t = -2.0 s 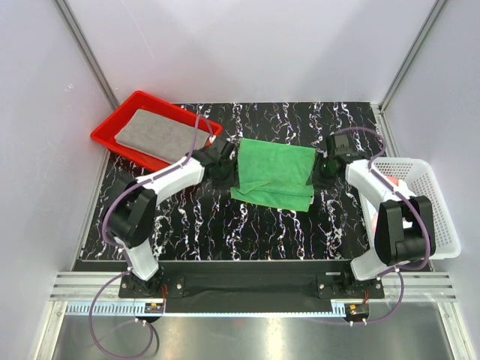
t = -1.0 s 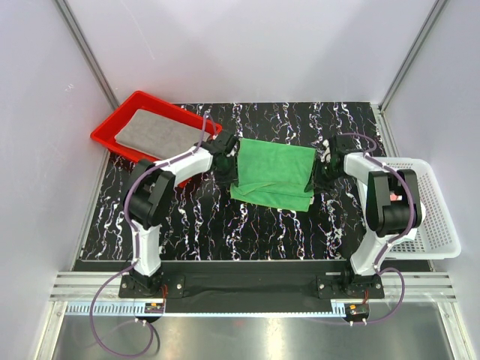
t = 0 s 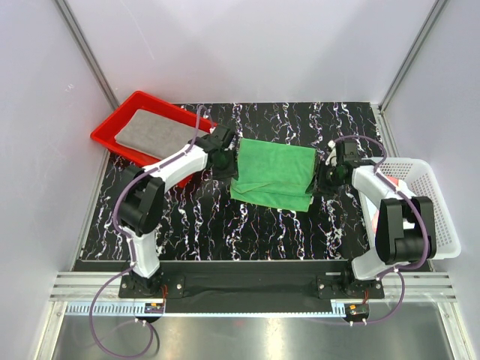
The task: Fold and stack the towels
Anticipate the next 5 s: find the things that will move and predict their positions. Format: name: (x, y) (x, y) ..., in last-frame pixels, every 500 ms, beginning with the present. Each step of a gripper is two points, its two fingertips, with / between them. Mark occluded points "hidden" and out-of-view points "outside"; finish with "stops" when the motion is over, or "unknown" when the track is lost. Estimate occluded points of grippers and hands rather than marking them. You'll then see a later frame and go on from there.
robot's left gripper: (227, 180)/(237, 179) (233, 188)/(242, 187) (236, 187)/(236, 187) (230, 184)/(235, 184) (231, 183)/(238, 183) (232, 188)/(237, 188) (234, 189)/(235, 189) (232, 185)/(232, 185) (234, 188)/(237, 188) (233, 191)/(241, 191) (233, 192)/(237, 192)
robot's right gripper: (307, 192)/(312, 194) (306, 181)/(314, 184) (309, 185)/(309, 185) (309, 192)/(309, 192) (308, 199)/(308, 199) (308, 198)/(308, 198) (308, 198)/(308, 198) (310, 198)/(310, 198) (311, 205)/(311, 205) stops

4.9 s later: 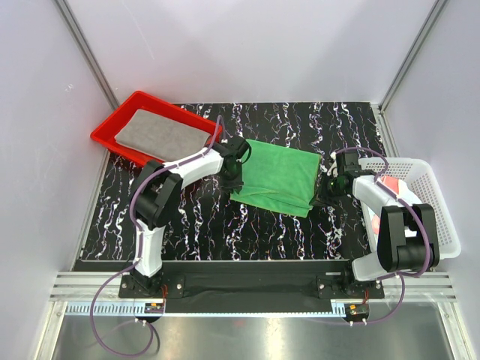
green towel: (276, 178) (276, 178) (276, 178) (275, 179) (275, 180) (275, 180) (275, 180) (272, 186) stops
robot's left gripper: (233, 192)/(238, 192) (232, 192)/(235, 192) (233, 191)/(233, 191) (228, 191)/(228, 191) (227, 198)/(232, 198) (225, 198)/(232, 198) (233, 197)/(239, 197) (228, 208)/(236, 208) (232, 141)/(245, 145) (230, 150)/(241, 155) (236, 151)/(242, 155)
robot's right gripper: (311, 203)/(311, 203) (311, 203)/(311, 203) (311, 203)/(311, 203) (311, 207)/(312, 208) (306, 202)/(308, 203) (307, 215)/(308, 215) (308, 199)/(309, 200) (307, 213)/(309, 214) (304, 156)/(312, 158) (306, 156)/(315, 156) (307, 159)/(314, 158)

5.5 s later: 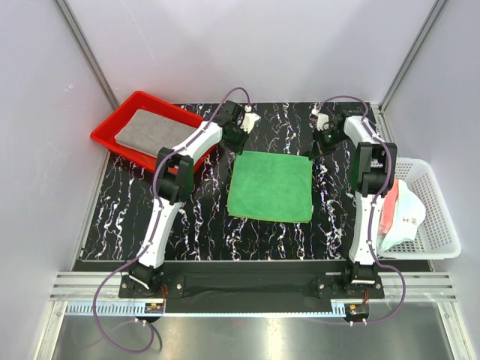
robot's left gripper: (240, 153)/(240, 153) (238, 151)/(238, 151) (237, 143)/(237, 143) (232, 159)/(232, 159) (230, 182)/(230, 182) (225, 189)/(232, 195) (223, 186)/(236, 190) (219, 206)/(232, 204) (225, 203)/(236, 201) (222, 206)/(233, 204) (221, 206)/(232, 203)
robot's right gripper: (311, 159)/(311, 159) (312, 154)/(312, 154) (315, 152)/(315, 152) (308, 170)/(308, 170) (310, 190)/(310, 190) (309, 200)/(309, 200) (306, 192)/(313, 188) (303, 195)/(313, 199) (303, 203)/(312, 209) (307, 209)/(311, 212) (308, 208)/(311, 210)

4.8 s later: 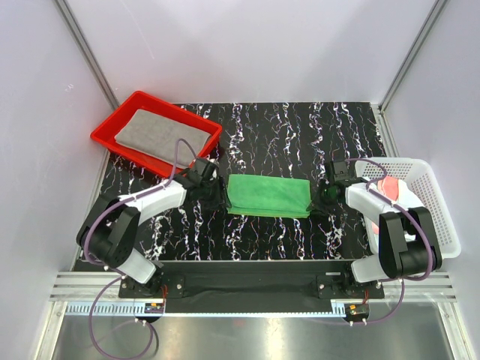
green towel: (269, 196) (269, 196) (269, 196) (269, 196) (270, 199) (269, 202) (269, 204) stops
robot's left gripper: (220, 208)/(231, 205) (223, 206)/(233, 202) (227, 205)/(227, 205) (227, 201)/(227, 201) (227, 213)/(227, 213) (226, 215)/(226, 215) (225, 214)/(225, 214) (219, 217)/(228, 216) (230, 194)/(240, 194) (225, 195)/(237, 195) (218, 224)/(229, 224)
robot's right gripper: (308, 209)/(311, 211) (308, 208)/(311, 209) (310, 208)/(310, 208) (311, 200)/(311, 200) (312, 213)/(312, 213) (313, 213)/(313, 213) (315, 215)/(315, 215) (312, 213)/(317, 217) (306, 213)/(310, 216) (306, 205)/(312, 208) (307, 201)/(311, 204)

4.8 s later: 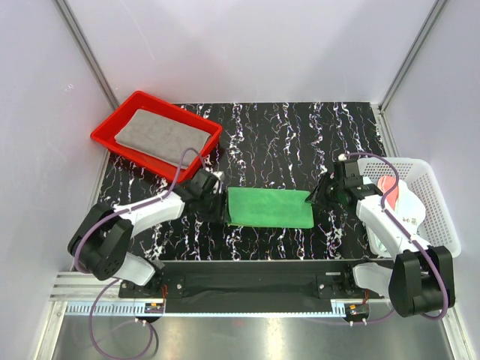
green towel: (269, 208) (269, 208) (269, 208) (269, 208) (269, 208) (254, 199) (237, 189) (218, 177) (194, 161) (171, 145) (158, 137)
robot's left gripper: (219, 220)/(230, 220) (218, 220)/(226, 219) (232, 216)/(232, 216) (221, 215)/(232, 214) (221, 210)/(233, 209) (233, 208)/(240, 207) (225, 193)/(226, 193) (182, 153)/(182, 153) (145, 132)/(145, 132) (113, 116)/(136, 119) (157, 109)/(186, 111)
robot's right gripper: (306, 200)/(311, 203) (306, 203)/(308, 204) (306, 215)/(307, 216) (308, 216)/(308, 216) (304, 196)/(313, 201) (304, 196)/(313, 200) (305, 196)/(313, 200) (303, 194)/(312, 198) (300, 190)/(308, 193) (299, 188)/(308, 191) (305, 155)/(327, 165)

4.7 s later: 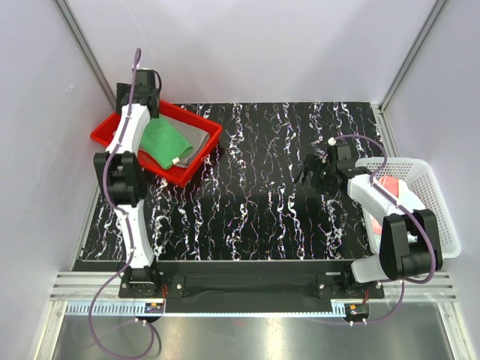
pale mint towel: (397, 213) (396, 213) (395, 212) (392, 210) (392, 204) (392, 197) (392, 197) (417, 154) (308, 135) (274, 197) (271, 207)
pink towel: (385, 202) (385, 202) (386, 202) (389, 197) (384, 188) (377, 178) (378, 181) (390, 185) (397, 183) (404, 183) (405, 183)
robot's left gripper: (120, 112)/(145, 114) (170, 129)/(197, 131) (188, 164)/(211, 166) (194, 163)/(217, 167) (193, 163)/(216, 167) (194, 163)/(217, 167) (196, 165)/(218, 168) (182, 156)/(206, 154) (174, 147)/(198, 146) (204, 173)/(223, 175) (222, 174)/(238, 175)
robot's right gripper: (296, 182)/(315, 190) (350, 153)/(371, 168) (392, 196)/(404, 211) (403, 201)/(403, 201) (416, 161)/(419, 164) (399, 180)/(407, 189) (397, 193)/(397, 193) (435, 120)/(435, 120) (320, 111)/(320, 111) (290, 187)/(298, 191) (288, 173)/(297, 177)

